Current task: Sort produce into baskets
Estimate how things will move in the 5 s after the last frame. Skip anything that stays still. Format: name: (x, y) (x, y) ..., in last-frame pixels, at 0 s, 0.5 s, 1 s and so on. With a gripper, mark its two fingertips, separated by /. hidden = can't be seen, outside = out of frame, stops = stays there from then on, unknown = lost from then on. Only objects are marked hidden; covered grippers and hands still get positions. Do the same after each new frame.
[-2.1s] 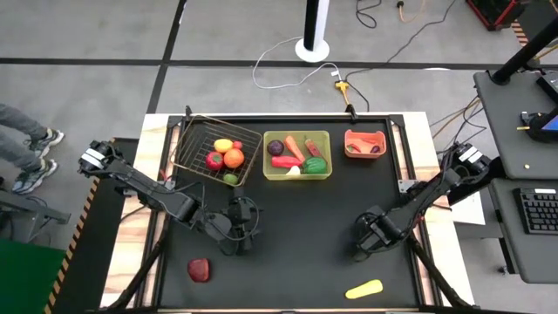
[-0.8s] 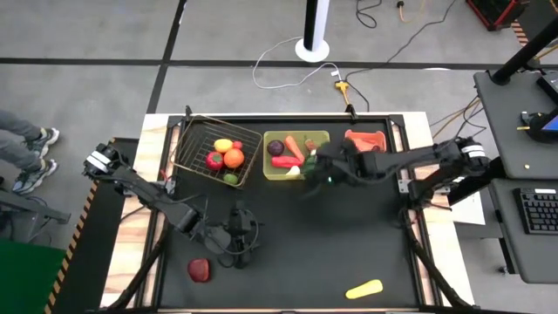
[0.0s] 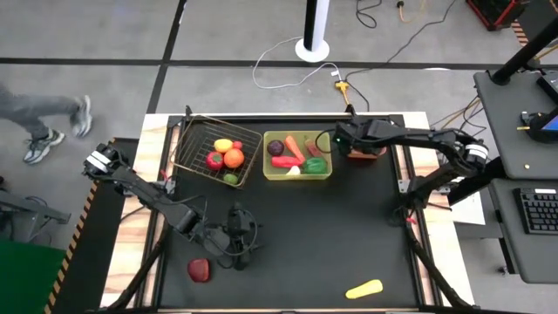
yellow corn cob: (364, 289) (364, 289) (364, 289) hidden hidden hidden hidden hidden (302, 223) (301, 205) (298, 196)
right gripper: (363, 143)/(364, 151) (361, 140)/(362, 154) (337, 180)/(340, 195) (345, 232)/(350, 250) (358, 281)/(365, 302) (360, 280)/(367, 300) (353, 280)/(359, 291) (327, 257)/(331, 268) (304, 218)/(305, 228) (302, 200)/(302, 211) (299, 192)/(299, 203)

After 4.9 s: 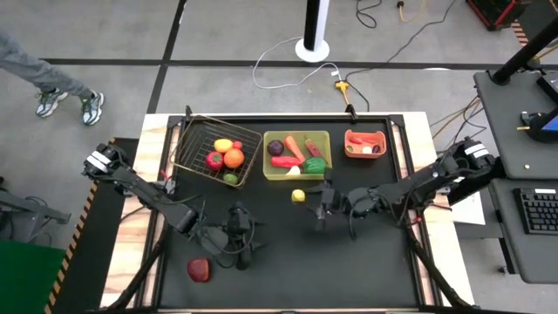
yellow corn cob: (298, 196) (297, 194) (299, 177) (300, 160) (302, 145) (307, 142) (309, 141) (300, 147) stops
left gripper: (266, 223)/(264, 244) (266, 223)/(268, 243) (267, 224)/(268, 244) (268, 225)/(268, 245) (269, 225)/(269, 245) (270, 226)/(271, 246) (270, 228)/(273, 247) (263, 236)/(265, 255) (229, 255)/(233, 273) (214, 262)/(226, 274) (198, 268)/(219, 276)
right gripper: (299, 193)/(299, 203) (298, 191)/(298, 201) (299, 174)/(297, 183) (300, 157)/(296, 165) (302, 144)/(297, 150) (308, 142)/(302, 147) (313, 141)/(305, 146) (314, 144)/(302, 153) (303, 153)/(295, 167) (300, 160)/(294, 174) (298, 168)/(293, 181)

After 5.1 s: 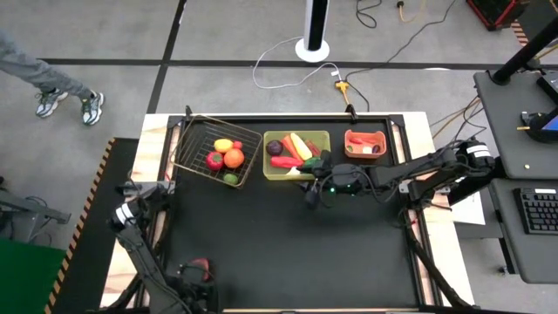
dark red apple: (199, 270) (199, 270) hidden hidden hidden (214, 259) (225, 230) (223, 200) (216, 174) (210, 156) (206, 147)
left gripper: (195, 270)/(218, 277) (189, 270)/(214, 273) (187, 270)/(214, 274) (188, 270)/(211, 273) (190, 269)/(210, 272) (205, 255)/(223, 263) (217, 224)/(233, 237) (216, 193)/(229, 208) (211, 166)/(221, 182) (207, 148)/(214, 165) (203, 140)/(211, 156)

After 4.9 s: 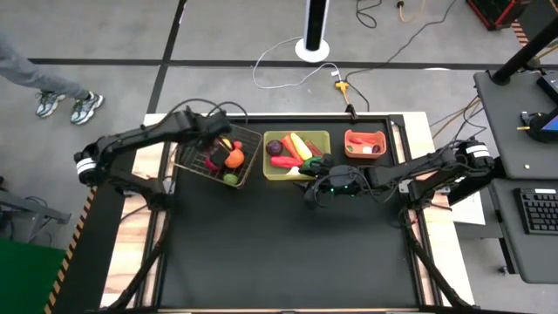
left gripper: (204, 140)/(211, 156) (201, 140)/(209, 156) (201, 140)/(211, 156) (200, 139)/(213, 156) (199, 137)/(214, 157) (206, 144)/(217, 165) (224, 171)/(229, 195) (247, 204)/(249, 228) (260, 199)/(263, 226) (257, 178)/(259, 207) (239, 163)/(240, 190)
right gripper: (298, 171)/(293, 182) (298, 171)/(293, 182) (299, 171)/(293, 182) (299, 171)/(293, 182) (299, 171)/(294, 183) (300, 172)/(294, 183) (300, 172)/(294, 184) (300, 171)/(294, 185) (296, 173)/(293, 188) (294, 173)/(292, 190) (308, 168)/(308, 185)

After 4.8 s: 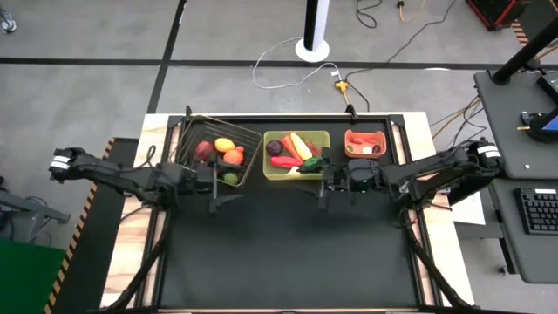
left gripper: (244, 168)/(244, 195) (232, 156)/(234, 182) (223, 162)/(224, 188) (221, 165)/(221, 190) (221, 167)/(220, 192) (221, 170)/(220, 193) stops
right gripper: (297, 170)/(295, 188) (325, 164)/(327, 181) (332, 167)/(331, 182) (337, 167)/(337, 182) (343, 167)/(342, 182) (349, 167)/(348, 181) (347, 169)/(346, 183) stops

